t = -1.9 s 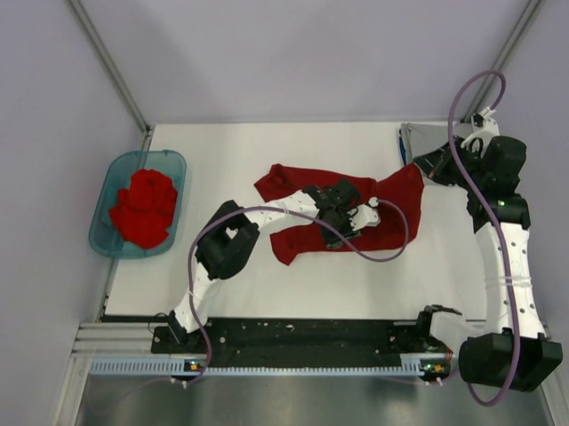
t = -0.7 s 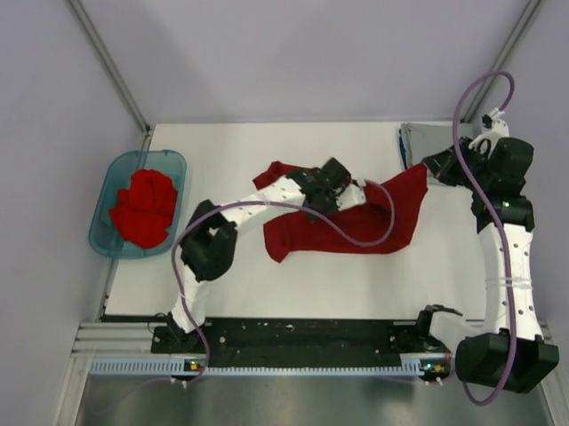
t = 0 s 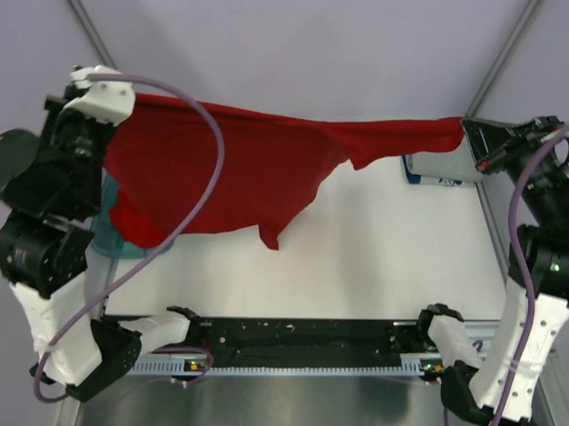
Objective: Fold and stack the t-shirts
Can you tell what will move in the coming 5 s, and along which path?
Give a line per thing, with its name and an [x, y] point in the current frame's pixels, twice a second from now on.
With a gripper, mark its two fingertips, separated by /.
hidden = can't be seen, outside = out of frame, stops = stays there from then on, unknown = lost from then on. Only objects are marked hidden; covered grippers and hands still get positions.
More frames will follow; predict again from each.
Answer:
dark red t-shirt: [240, 164] [282, 204] [307, 143] [324, 84] [305, 176] [296, 191] [289, 201] [289, 197] stops
robot's left gripper: [79, 89]/[79, 89] [112, 90]/[112, 90] [171, 43]/[171, 43] [167, 60]/[167, 60] [193, 225]/[193, 225] [191, 251]/[191, 251] [187, 238]/[187, 238] [187, 237]/[187, 237] [186, 228]/[186, 228] [181, 212]/[190, 219] [207, 220]/[213, 232]
robot's right gripper: [467, 114]/[468, 114] [466, 91]/[466, 91] outside [467, 49]/[468, 49] [390, 241]/[390, 241] [389, 249]/[389, 250] [379, 205]/[380, 205] [375, 199]/[375, 199] [372, 192]/[373, 192] [368, 179]/[373, 181] [390, 204]/[409, 210]

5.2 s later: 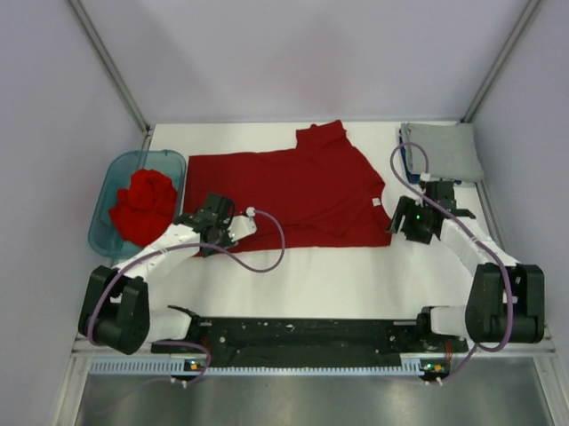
dark red t-shirt: [289, 196] [294, 198] [306, 203] [314, 210] stops
robot's left gripper: [203, 236]/[209, 249] [199, 240]/[201, 246] [205, 252]/[205, 252] [204, 261]/[205, 265] [205, 231]/[210, 249] [343, 240]/[342, 246] [371, 265]/[370, 272] [368, 262]/[368, 266] [366, 258]/[366, 258] [363, 244]/[363, 244] [338, 212]/[338, 212]
robot's right gripper: [387, 230]/[406, 237] [382, 240]/[382, 241] [406, 248]/[406, 249] [415, 267]/[419, 274] [435, 242]/[441, 248] [400, 247]/[400, 247] [401, 258]/[401, 258] [401, 256]/[402, 256] stops

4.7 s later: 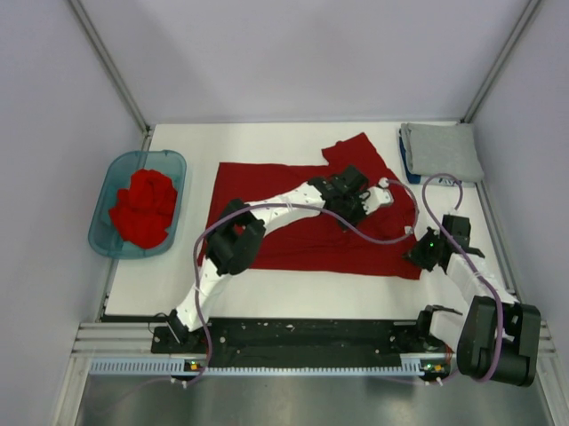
dark red t-shirt: [317, 213] [317, 213] [317, 213] [317, 213] [317, 213] [317, 213] [317, 213] [319, 215] [320, 230] [319, 242] [320, 246]
robot's left gripper: [354, 228]/[354, 228] [336, 214]/[336, 214] [325, 206]/[329, 211] [297, 179]/[305, 197] [226, 225]/[235, 241] [213, 252]/[221, 268] [217, 254]/[224, 271] [215, 261]/[216, 265] [218, 281]/[218, 281] [210, 294]/[210, 298] [207, 214]/[218, 236]
robot's right gripper: [404, 256]/[405, 256] [405, 255]/[405, 256] [408, 253]/[409, 255] [409, 211]/[439, 224] [403, 205]/[425, 221] [410, 257]/[425, 276] [407, 266]/[420, 282] [416, 279]/[418, 281] [429, 285]/[429, 286] [430, 292]/[430, 293] [420, 207]/[438, 233]

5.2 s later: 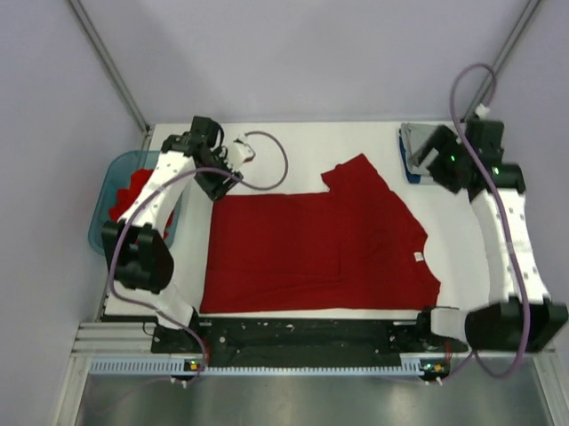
dark red t-shirt: [320, 248] [320, 248] [320, 248] [320, 248] [319, 253] [319, 260] [319, 264] [320, 269] stops
robot's left gripper: [211, 185]/[222, 200] [212, 185]/[224, 195] [214, 194]/[227, 202] [220, 200]/[220, 200] [211, 201]/[211, 201] [210, 228]/[210, 228] [211, 250]/[211, 250] [208, 249]/[208, 249] [203, 254]/[206, 265] [321, 211]/[323, 219] [365, 238]/[370, 244]
robot's right gripper: [410, 161]/[434, 178] [367, 156]/[387, 158] [361, 159]/[370, 161] [354, 164]/[355, 164] [377, 176]/[377, 176] [412, 227]/[413, 227] [411, 251]/[411, 251] [412, 258]/[412, 258] [401, 268]/[401, 268] stops

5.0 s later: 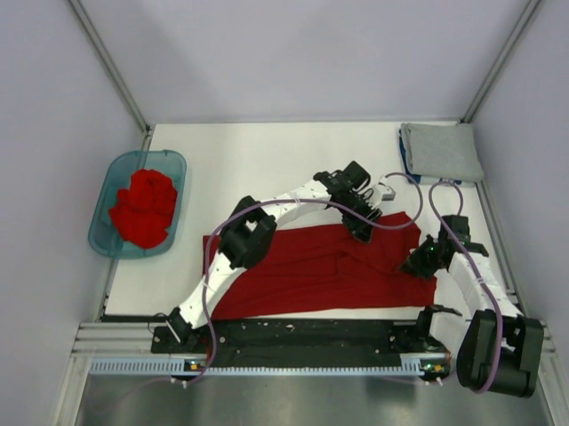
dark red t-shirt: [320, 269] [320, 269] [320, 269] [320, 269] [320, 269] [320, 269] [320, 269] [320, 269] [318, 264] [310, 242] [308, 236]
robot's left gripper: [365, 237]/[370, 244] [366, 235]/[370, 242] [366, 240]/[368, 243] [367, 242]/[367, 242] [368, 239]/[368, 239] [352, 233]/[352, 233] [347, 225]/[347, 225] [337, 224]/[347, 231] [306, 211]/[308, 213] [236, 228]/[238, 229] [224, 245]/[226, 246]
robot's right gripper: [400, 268]/[400, 268] [400, 268]/[400, 268] [400, 268]/[400, 268] [401, 266]/[401, 267] [401, 265]/[402, 265] [402, 231]/[402, 231] [398, 225]/[399, 225] [403, 216]/[408, 218] [392, 232]/[392, 232] [356, 172]/[356, 172] [382, 190]/[382, 190]

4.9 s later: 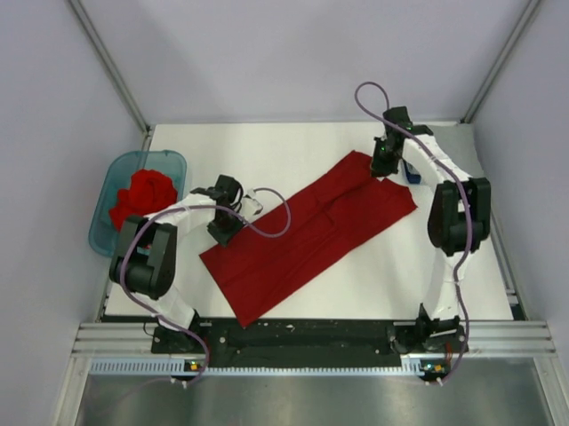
dark red t-shirt: [307, 235] [311, 239] [318, 228] [320, 225] [320, 225] [320, 225] [319, 225] [321, 209] [321, 198] stops
robot's left gripper: [224, 244]/[225, 246] [233, 264]/[234, 266] [257, 287]/[257, 296] [268, 296]/[261, 315] [265, 301]/[262, 308] [264, 304]/[264, 304] [262, 307]/[262, 307] [278, 248]/[278, 248] [286, 207]/[286, 207] [283, 199]/[283, 199] [283, 196]/[283, 196]
robot's right gripper: [372, 177]/[373, 177] [387, 205]/[388, 205] [360, 161]/[363, 163] [343, 189]/[365, 171] [353, 291]/[351, 261] [355, 324]/[342, 306] [347, 317]/[347, 316] [338, 254]/[338, 254] [351, 212]/[352, 212] [360, 206]/[360, 206] [360, 205]/[360, 205]

